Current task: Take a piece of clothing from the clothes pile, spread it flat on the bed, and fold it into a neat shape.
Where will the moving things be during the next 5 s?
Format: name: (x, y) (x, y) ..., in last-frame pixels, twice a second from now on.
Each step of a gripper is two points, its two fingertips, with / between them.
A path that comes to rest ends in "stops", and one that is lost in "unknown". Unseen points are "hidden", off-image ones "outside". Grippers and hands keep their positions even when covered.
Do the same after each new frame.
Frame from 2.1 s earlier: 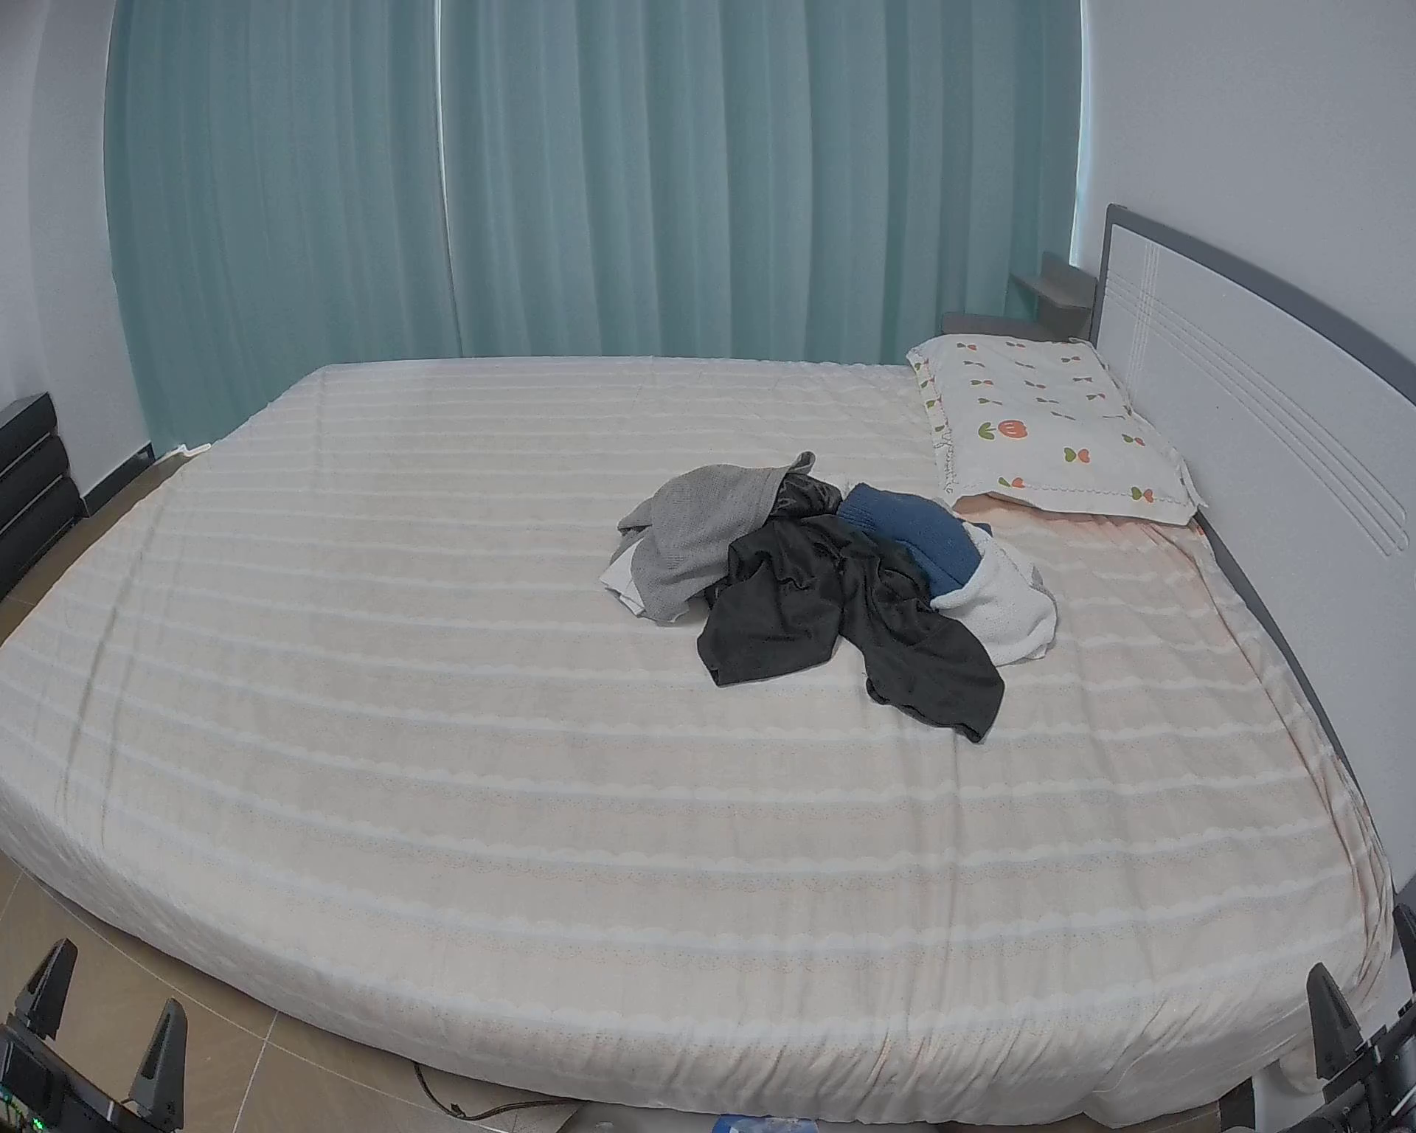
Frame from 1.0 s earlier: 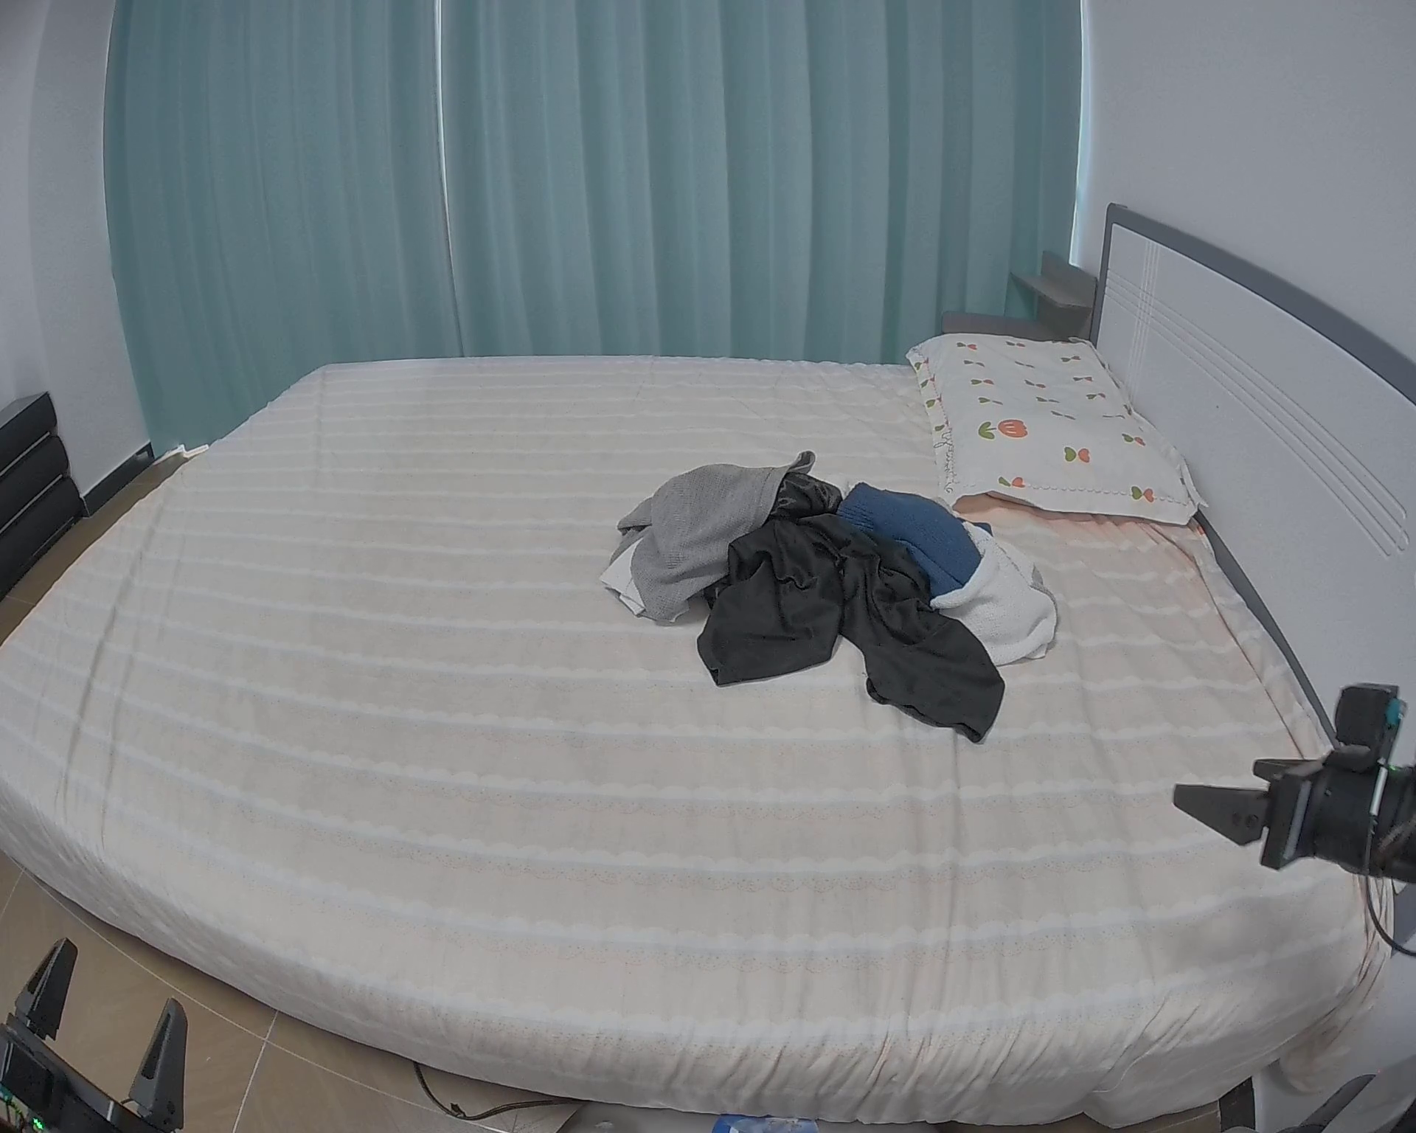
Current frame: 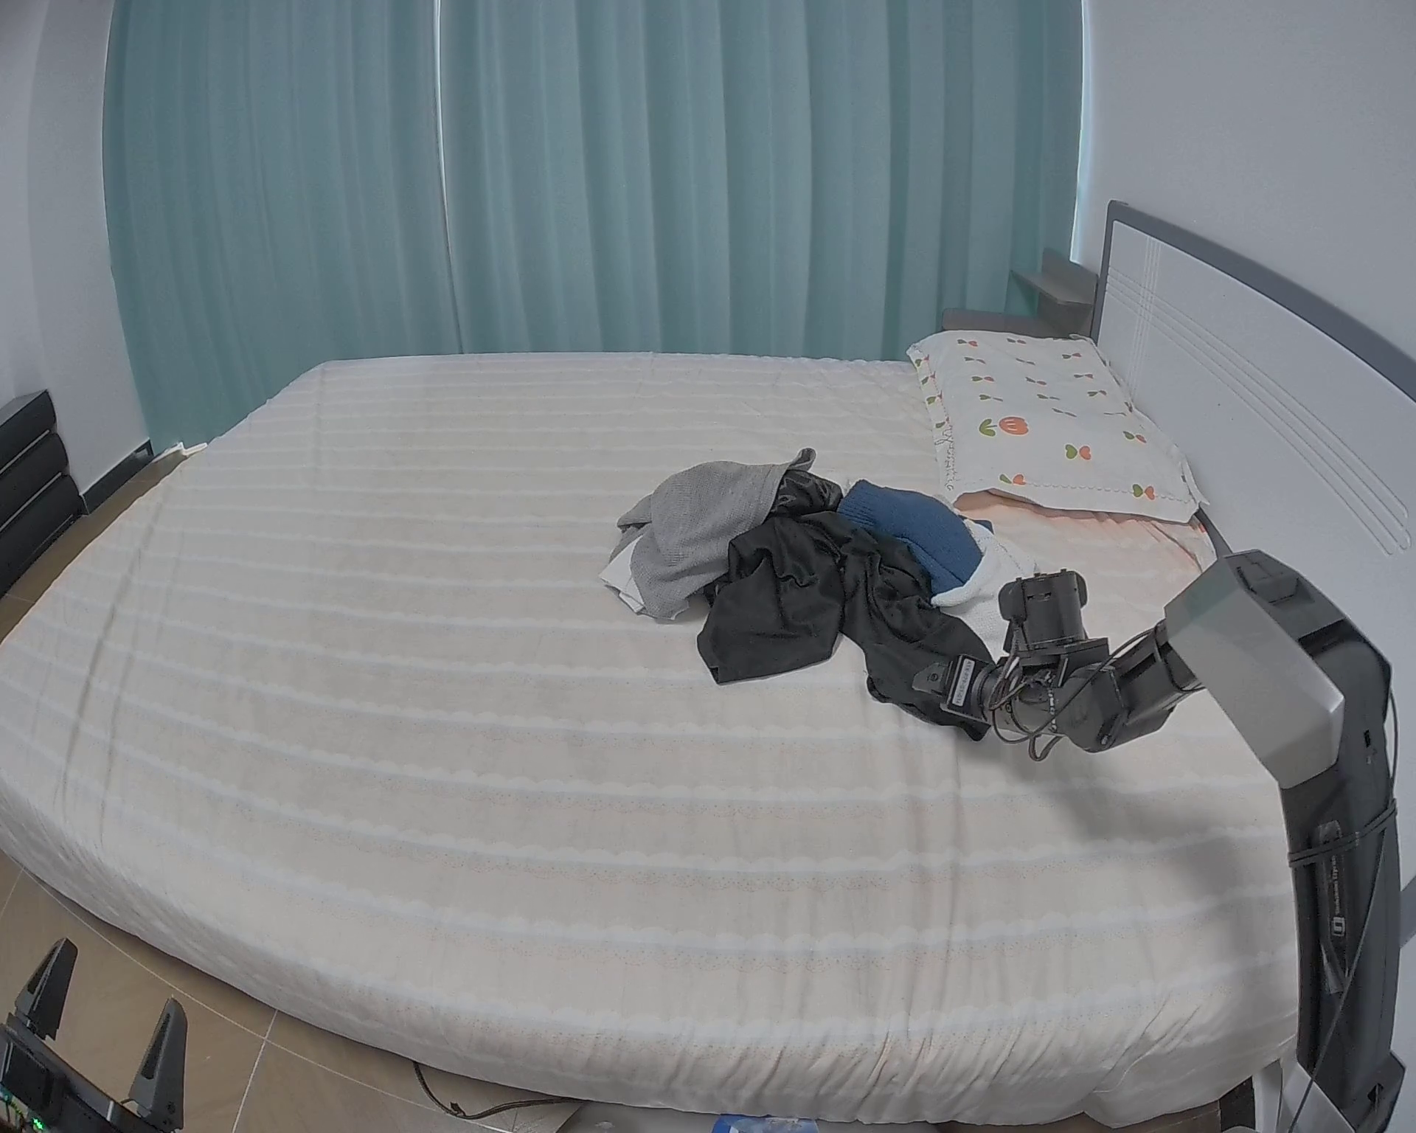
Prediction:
black T-shirt: (847, 615) (847, 613) (845, 611) (845, 613) (867, 648) (888, 685) (908, 723) (910, 755) (910, 747) (911, 729) (906, 695)
robot's left gripper: (74, 945)/(176, 1004) (74, 945)/(176, 1004) (74, 945)/(176, 1004) (74, 945)/(176, 1004) (74, 945)/(176, 1004) (72, 942)/(177, 1005) (38, 911)/(129, 969) (109, 843)/(200, 894) (292, 788)/(393, 827) (526, 770)/(636, 785) (652, 745)/(762, 756)
robot's right gripper: (920, 676)/(995, 702) (938, 683)/(974, 698) (963, 684)/(968, 687) (977, 691)/(983, 695) (978, 652)/(984, 658) (1027, 496)/(1030, 505) (1064, 463)/(1066, 473) (1051, 523)/(1053, 531) (1050, 540)/(1052, 547) (1051, 461)/(1053, 470) (1028, 384)/(1029, 394)

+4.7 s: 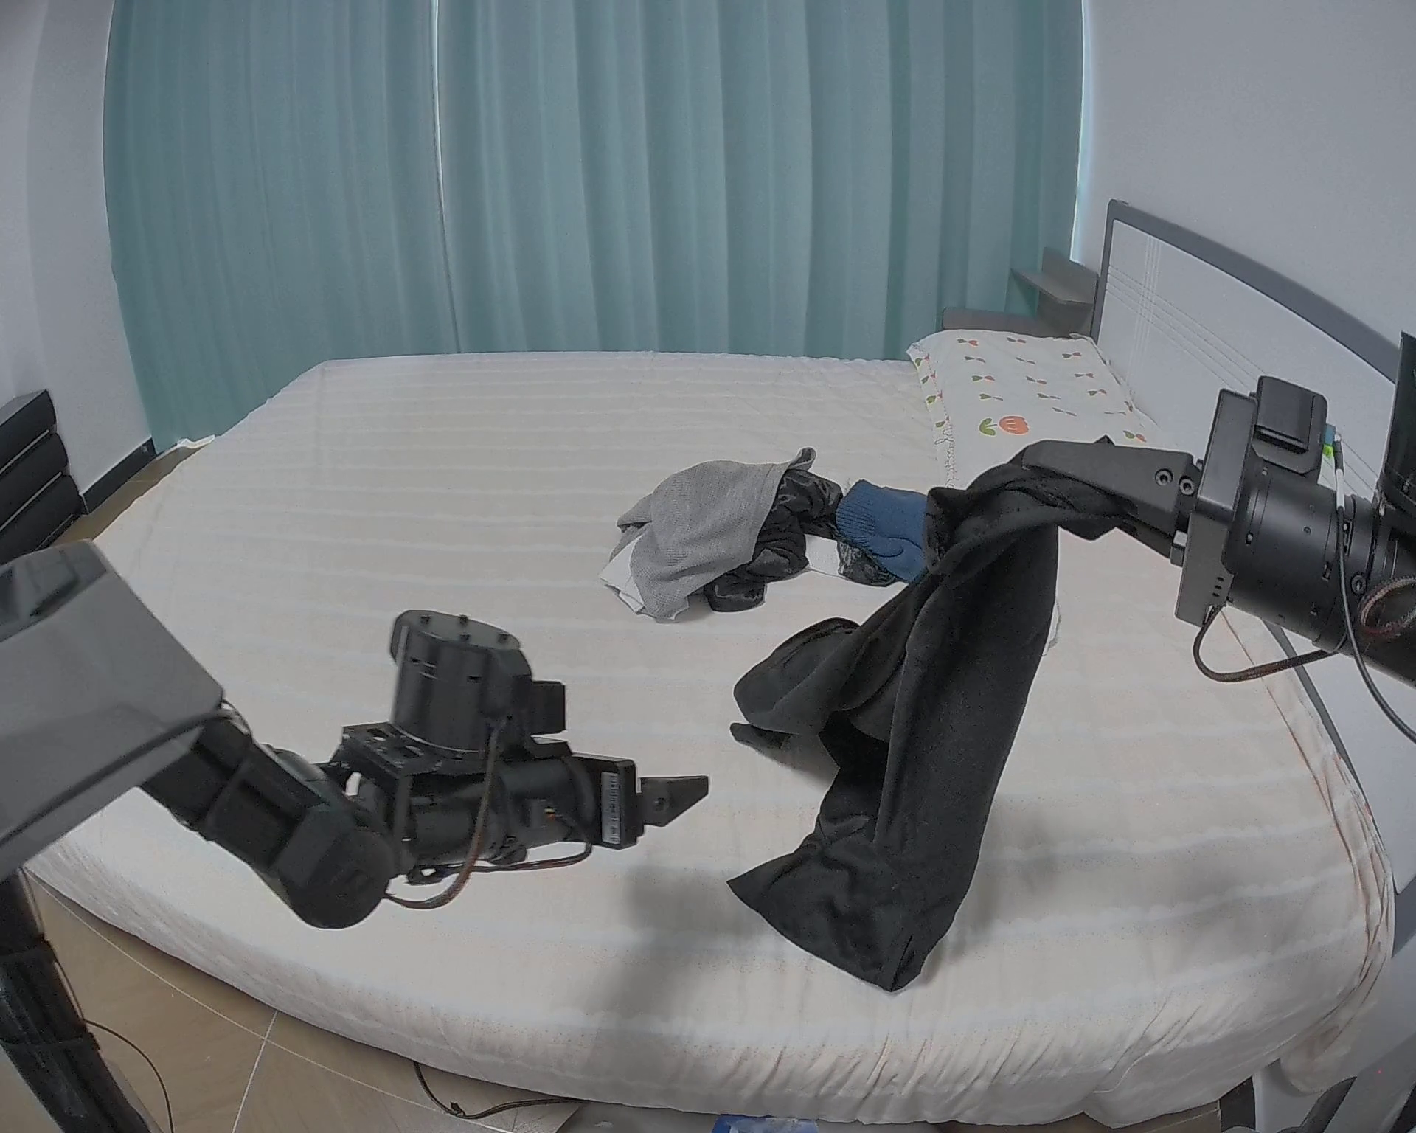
black T-shirt: (909, 717) (904, 680) (898, 646) (888, 630) (883, 640) (891, 619) (876, 639) (861, 659) (846, 685) (825, 735) (805, 786)
robot's left gripper: (604, 768)/(715, 782) (670, 749)/(777, 759) (710, 779)/(814, 781) (690, 806)/(795, 807) (734, 804)/(844, 796) (740, 754)/(842, 723) (754, 758)/(760, 756) (670, 710)/(677, 706) (595, 616)/(601, 611) (602, 714)/(609, 709) (585, 746)/(591, 741)
robot's right gripper: (1036, 428)/(1039, 437) (1023, 344)/(1025, 355) (990, 292)/(992, 304) (983, 285)/(986, 297) (973, 291)/(976, 303) (1002, 246)/(1004, 258) (1047, 265)/(1048, 277) (1017, 391)/(1019, 400) (1015, 434)/(1017, 442) (985, 586)/(988, 593) (975, 633)/(978, 640)

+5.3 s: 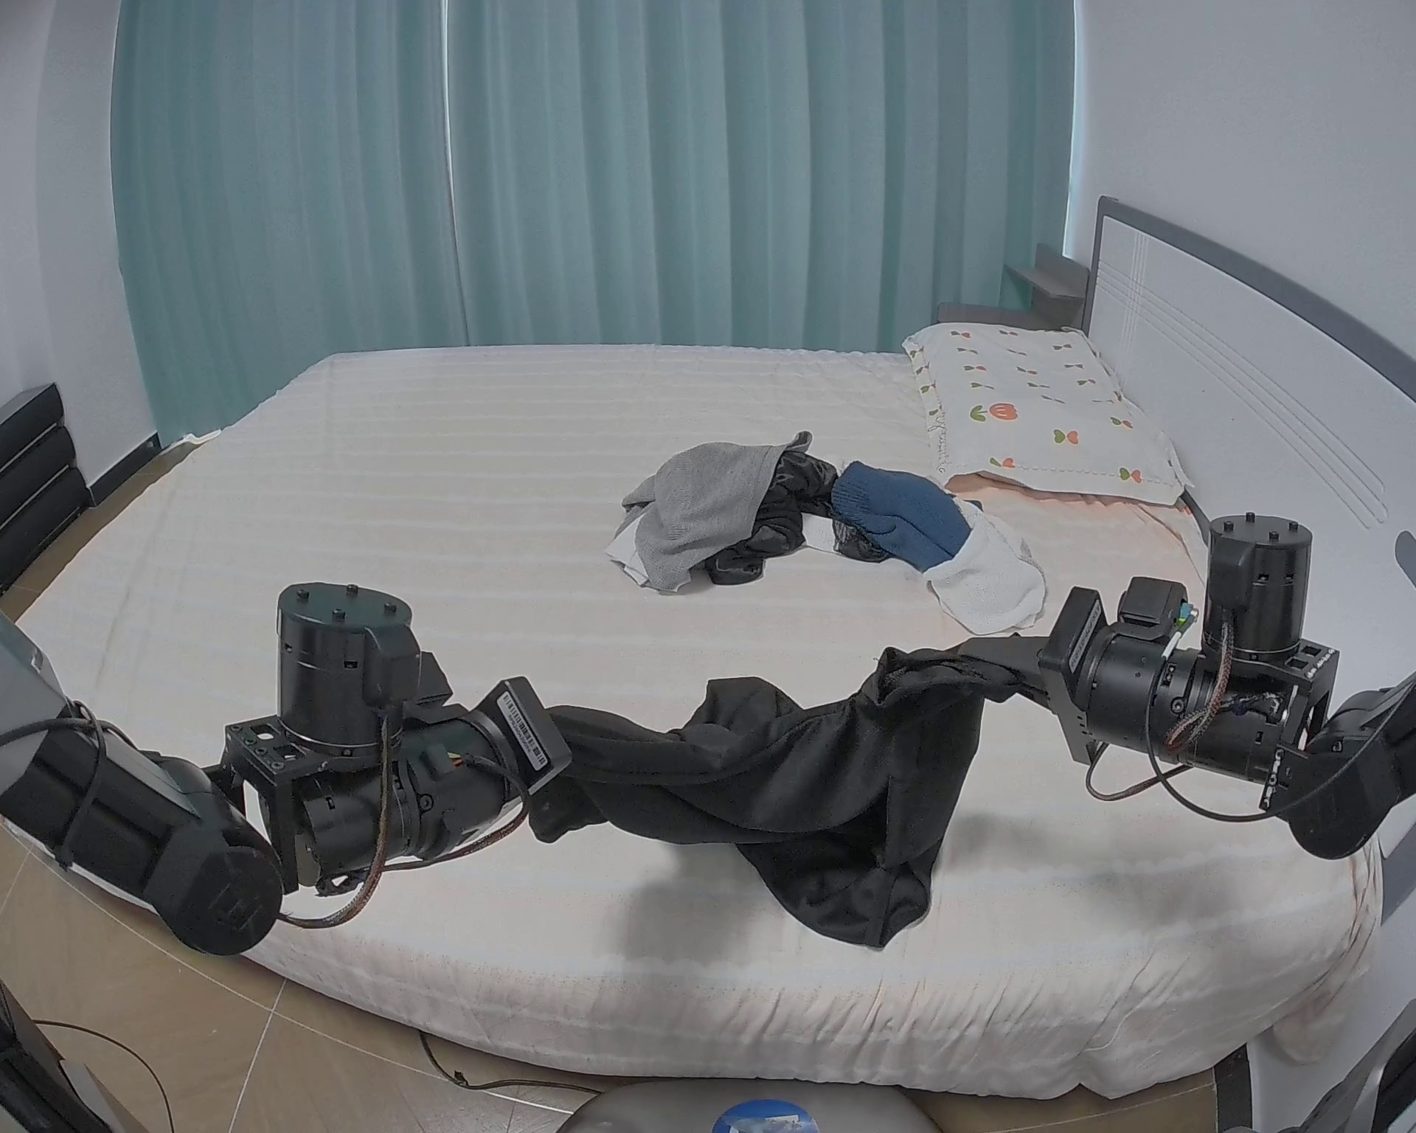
black T-shirt: (801, 779) (799, 763) (812, 740) (823, 725) (832, 719) (834, 718) (836, 721) (834, 738) (833, 756) (837, 706) (838, 583)
robot's left gripper: (577, 735)/(583, 730) (541, 700)/(547, 694) (527, 667)/(532, 660) (516, 657)/(521, 651) (515, 657)/(519, 651) (513, 655)/(518, 648) (510, 655)/(515, 648) (497, 665)/(502, 659) (526, 730)/(531, 724) (473, 684)/(478, 678) (455, 462)/(461, 453)
robot's right gripper: (968, 638)/(971, 645) (991, 609)/(995, 615) (1000, 547)/(1004, 553) (1005, 528)/(1008, 534) (1013, 510)/(1017, 517) (1012, 506)/(1015, 513) (1012, 510)/(1015, 517) (1023, 542)/(1026, 548) (1067, 621)/(1070, 627) (1213, 492)/(1214, 499) (1277, 172)/(1279, 182)

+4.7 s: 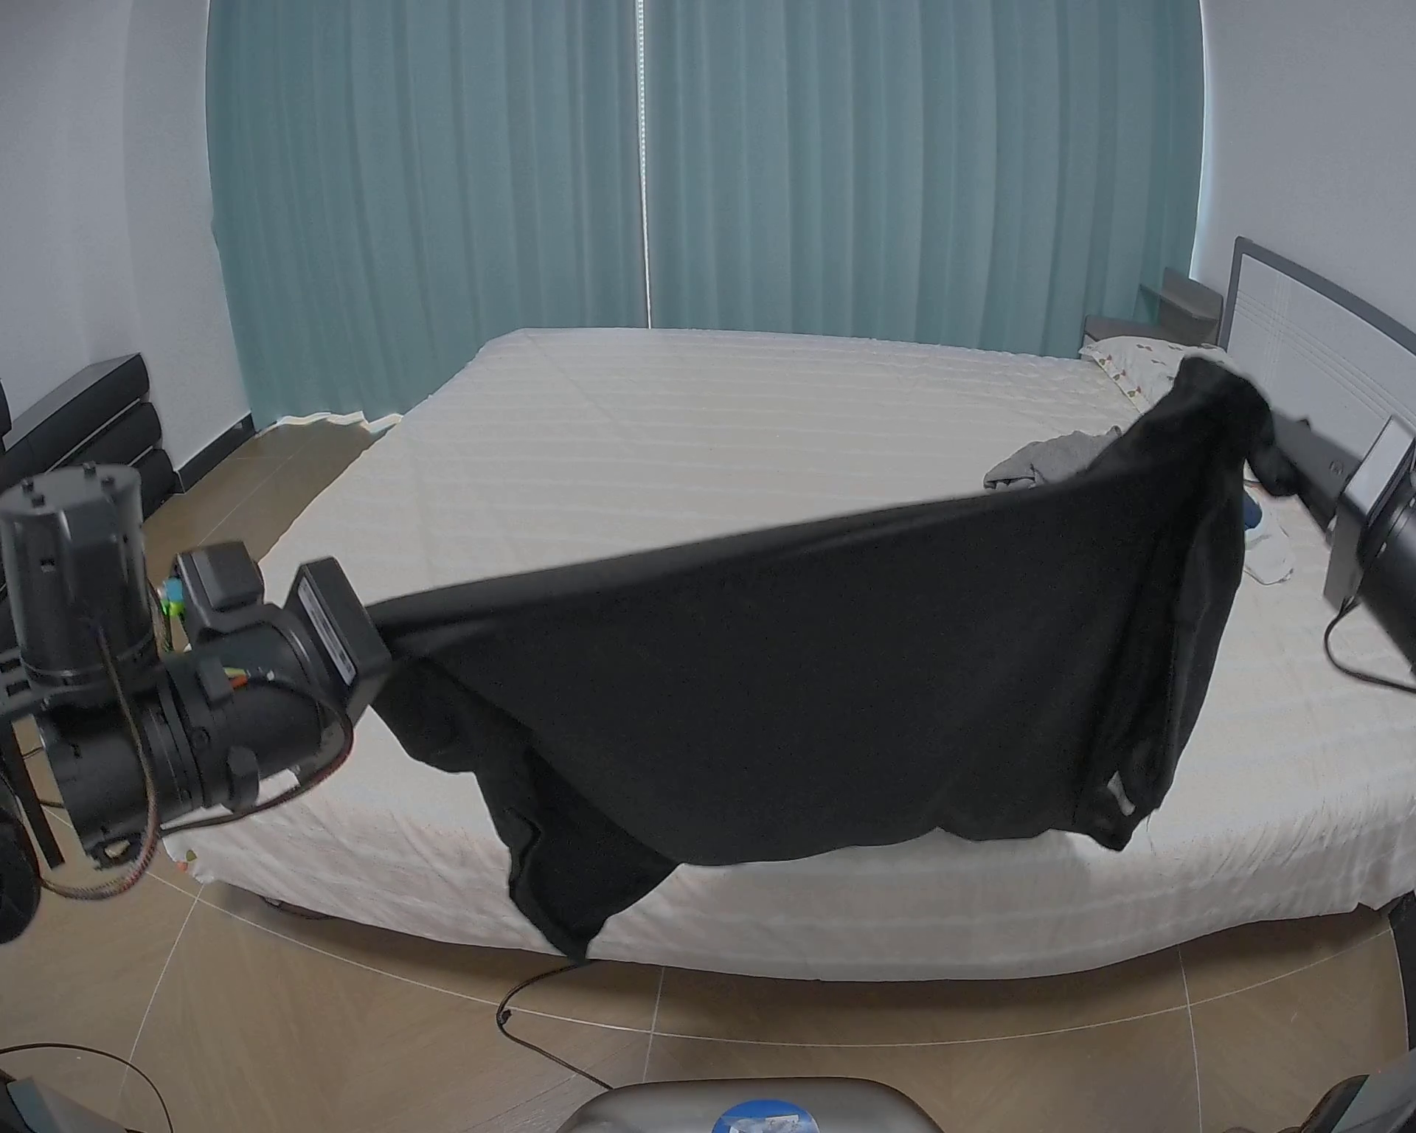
black T-shirt: (841, 668) (836, 527) (825, 600) (808, 704) (799, 770) (796, 803) stops
robot's left gripper: (444, 602)/(450, 594) (494, 435)/(499, 426) (556, 477)/(561, 470) (589, 566)/(594, 561) (599, 612)/(611, 600) (545, 681)/(610, 617) (543, 743)/(610, 677) (502, 690)/(562, 610) (500, 724)/(565, 655) (569, 708)/(580, 697) (552, 599)/(555, 595)
robot's right gripper: (1276, 351)/(1277, 360) (1212, 136)/(1215, 146) (1075, 226)/(1080, 233) (1006, 393)/(1011, 398) (995, 503)/(1001, 509) (969, 565)/(1027, 618) (975, 631)/(1033, 681) (974, 630)/(1031, 686) (984, 630)/(1023, 708) stops

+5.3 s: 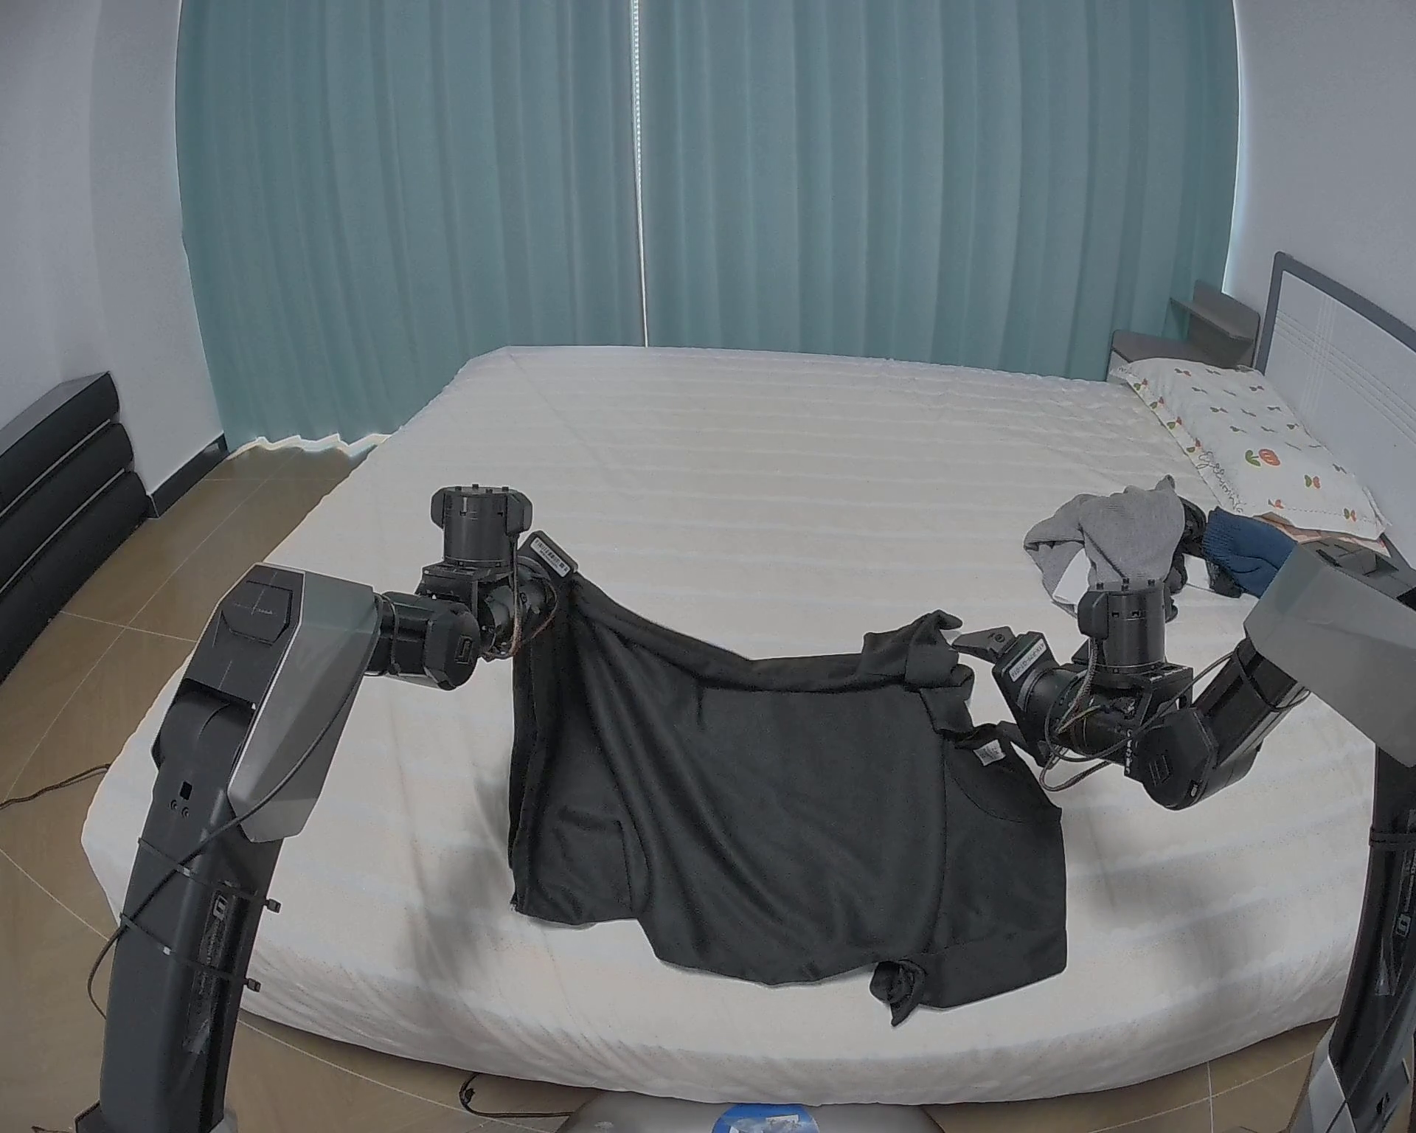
black T-shirt: (783, 803) (783, 810) (786, 810) (788, 810) (790, 810) (789, 792) (788, 764) (787, 761) (785, 761) (778, 757) (763, 738)
robot's left gripper: (534, 597)/(562, 563) (516, 659)/(573, 594) (495, 771)/(554, 694) (498, 810)/(550, 723) (498, 839)/(551, 752) (505, 860)/(564, 779) (515, 851)/(588, 785) (533, 813)/(537, 809) (484, 780)/(489, 777) (460, 757)/(465, 754) (431, 712)/(435, 709)
robot's right gripper: (957, 638)/(999, 717) (916, 658)/(962, 735) (887, 649)/(935, 720) (988, 602)/(1024, 673) (1007, 634)/(1043, 711) (1008, 709)/(1051, 785) (1004, 720)/(1052, 791) (999, 781)/(1062, 830) (1001, 818)/(1064, 861) (1021, 783)/(1024, 785) (998, 692)/(1001, 695)

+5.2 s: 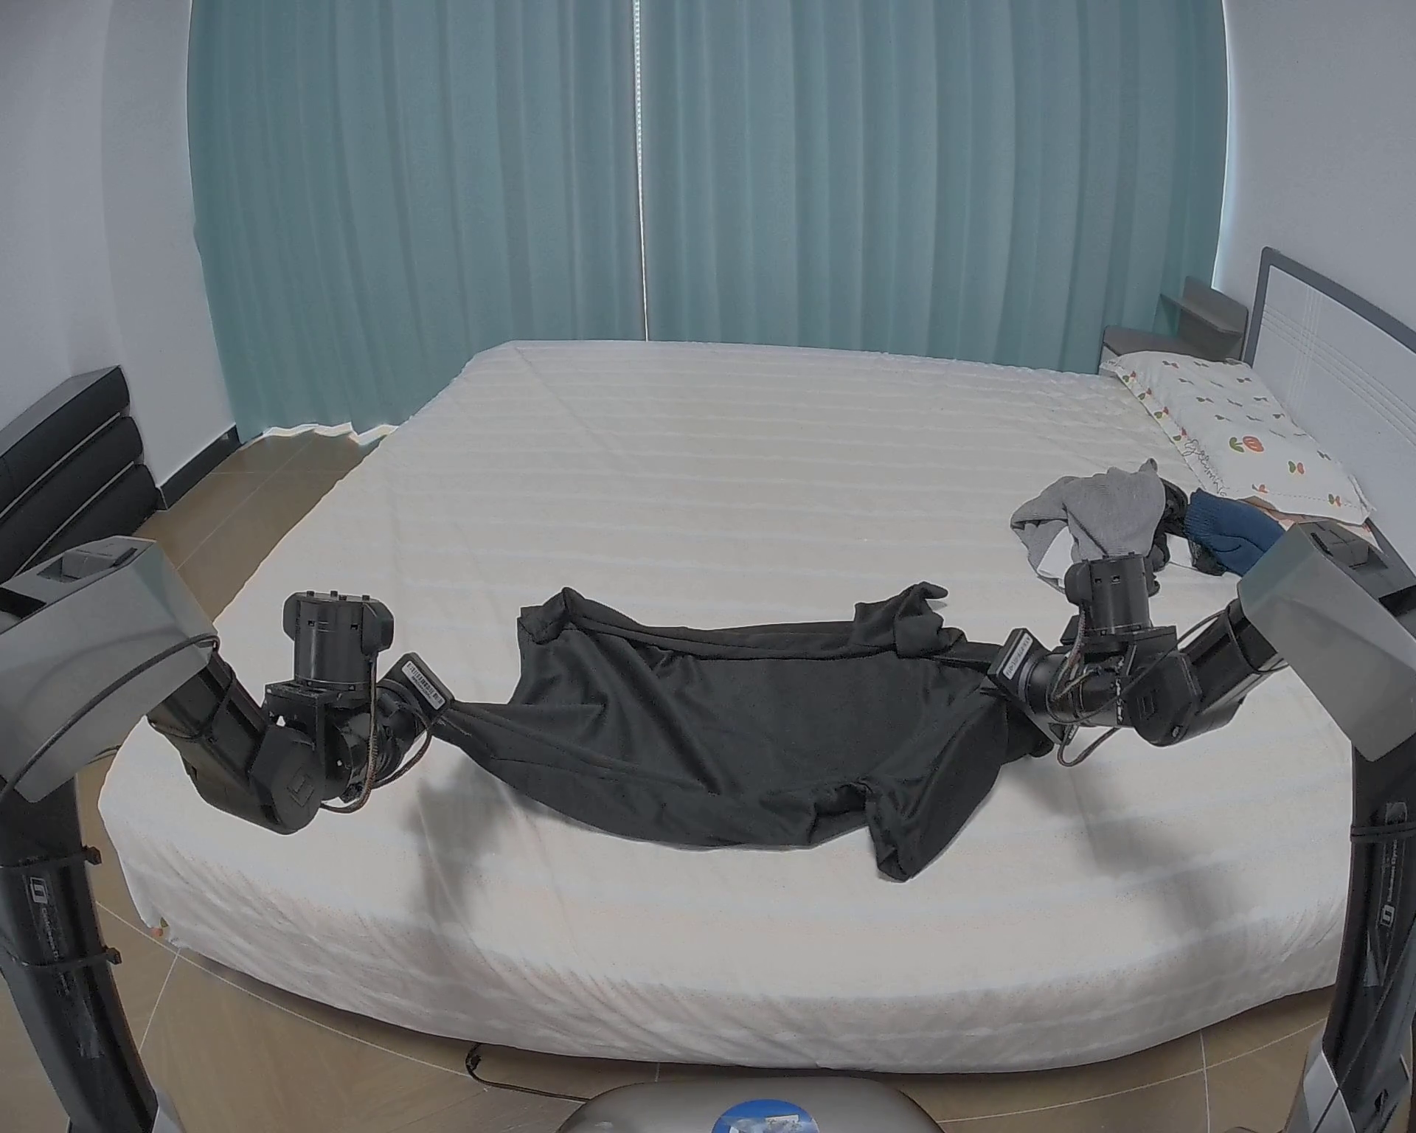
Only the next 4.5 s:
black T-shirt: (757, 730) (755, 727) (754, 724) (752, 721) (754, 723) (764, 742) (777, 785) (775, 802) (774, 803) (788, 803)
robot's left gripper: (420, 706)/(423, 702) (415, 720)/(419, 716) (418, 736)/(422, 732) (421, 744)/(424, 741) (421, 746)/(424, 742) (412, 786)/(417, 784) (398, 895)/(404, 894) (383, 905)/(441, 896) (384, 864)/(477, 827) (397, 851)/(484, 804)
robot's right gripper: (985, 671)/(988, 674) (943, 631)/(979, 669) (965, 676)/(1025, 731) (937, 748)/(1001, 802) (943, 774)/(951, 780) (1027, 826)/(1031, 829) (1085, 909)/(1089, 910) (1046, 896)/(1115, 918) (1010, 810)/(1073, 865) (1009, 799)/(1071, 857)

